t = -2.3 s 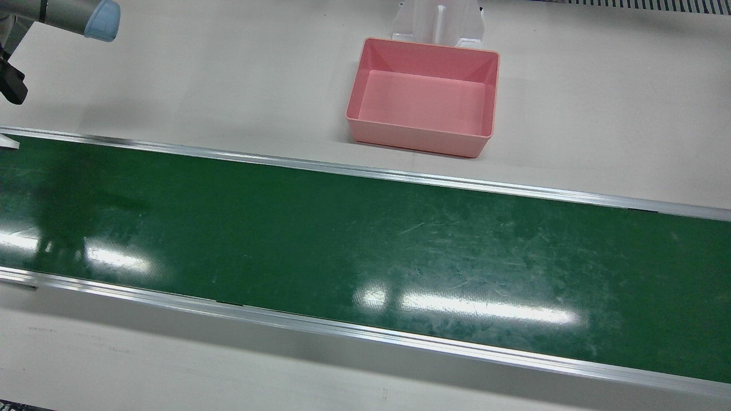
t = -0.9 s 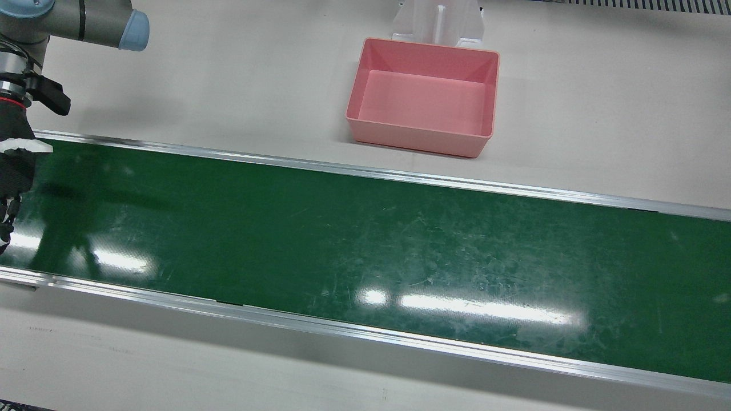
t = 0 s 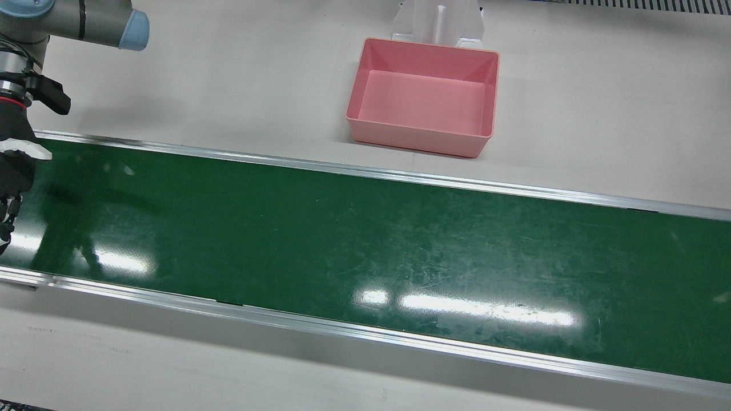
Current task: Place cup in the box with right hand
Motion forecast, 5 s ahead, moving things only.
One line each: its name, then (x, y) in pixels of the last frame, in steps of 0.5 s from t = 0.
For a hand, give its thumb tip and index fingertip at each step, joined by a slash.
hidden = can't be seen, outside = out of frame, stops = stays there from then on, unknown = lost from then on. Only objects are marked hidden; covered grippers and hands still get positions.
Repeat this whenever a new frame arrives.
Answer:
light blue plastic cup: hidden hidden hidden hidden (659, 275) (610, 267) (560, 260) (511, 253) (463, 247) (415, 240) (365, 233)
five-fingered robot hand: (50, 156)/(5, 243) (50, 156)/(5, 242) (55, 164)/(5, 242) (61, 174)/(5, 243) (66, 182)/(5, 243) (64, 172)/(4, 240) (63, 162)/(3, 238) (62, 156)/(2, 236) (63, 159)/(1, 237) (64, 161)/(0, 237) (79, 160)/(13, 244)

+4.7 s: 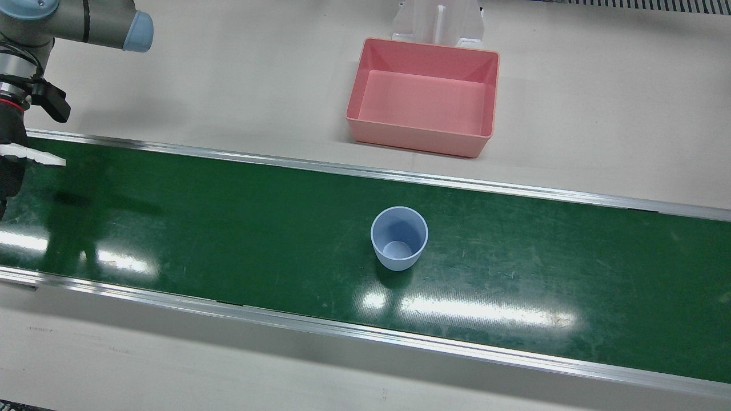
light blue plastic cup: (399, 237) (348, 231) (303, 225) (261, 220) (220, 214) (180, 209) (144, 204) (119, 201) (93, 197) (99, 181) (153, 143)
five-fingered robot hand: (64, 162)/(0, 237) (87, 159)/(19, 247) (101, 160)/(37, 249) (111, 161)/(51, 249) (116, 162)/(58, 249) (120, 164)/(64, 249) (122, 167)/(72, 248) (120, 174)/(83, 244) (117, 181)/(94, 241) (138, 173)/(124, 220) (194, 141)/(184, 174)

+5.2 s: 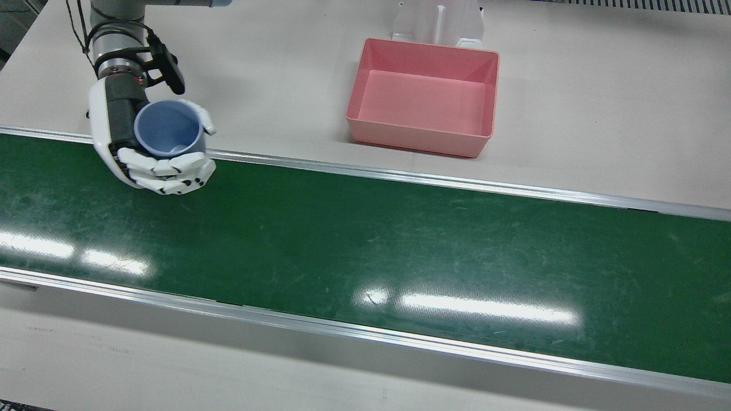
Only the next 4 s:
light blue plastic cup: (170, 131) (297, 83) (392, 53) (403, 71) (415, 89) (424, 102) (430, 103) (435, 104) (434, 107)
five-fingered robot hand: (212, 131)/(203, 159) (308, 71)/(331, 100) (381, 25)/(426, 59) (397, 16)/(436, 65) (412, 7)/(447, 70) (406, 4)/(436, 84) (355, 11)/(378, 112) (288, 27)/(300, 146) (126, 98)/(96, 218)

